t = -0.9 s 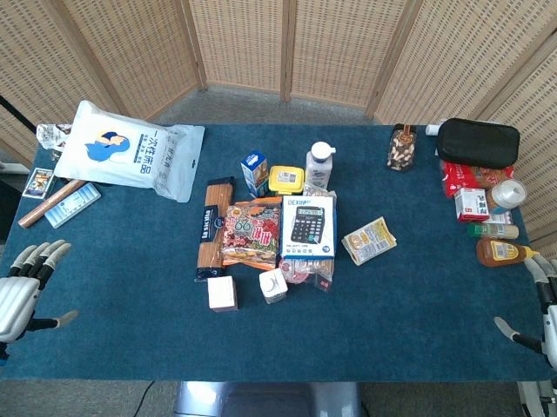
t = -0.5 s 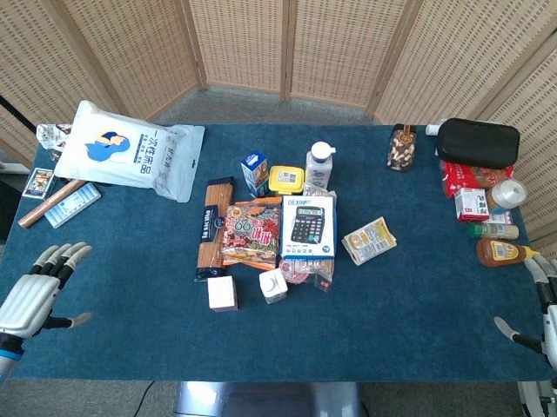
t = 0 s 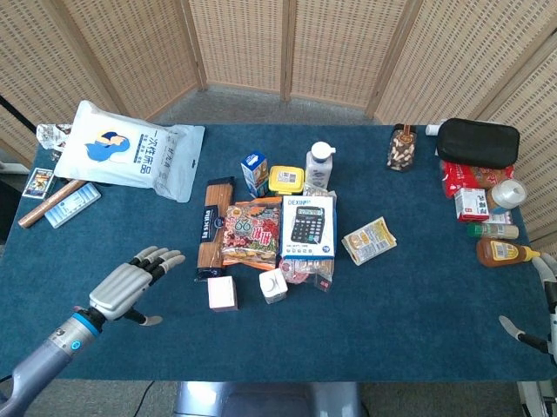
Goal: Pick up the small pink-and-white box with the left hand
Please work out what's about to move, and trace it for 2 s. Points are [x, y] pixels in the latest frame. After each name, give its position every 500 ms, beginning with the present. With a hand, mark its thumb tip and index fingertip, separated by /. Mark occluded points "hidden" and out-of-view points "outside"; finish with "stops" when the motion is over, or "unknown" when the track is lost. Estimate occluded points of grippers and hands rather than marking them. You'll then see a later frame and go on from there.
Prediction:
small pink-and-white box: [223, 294] [223, 294] [223, 293] [219, 284] [212, 272]
left hand: [162, 319]/[184, 258] [203, 322]/[231, 265] [214, 315]/[232, 273] [218, 303]/[228, 269] [213, 292]/[220, 255]
right hand: [500, 317]/[533, 258] [506, 317]/[542, 256] [509, 317]/[551, 257] [511, 317]/[554, 258] [509, 318]/[548, 258]

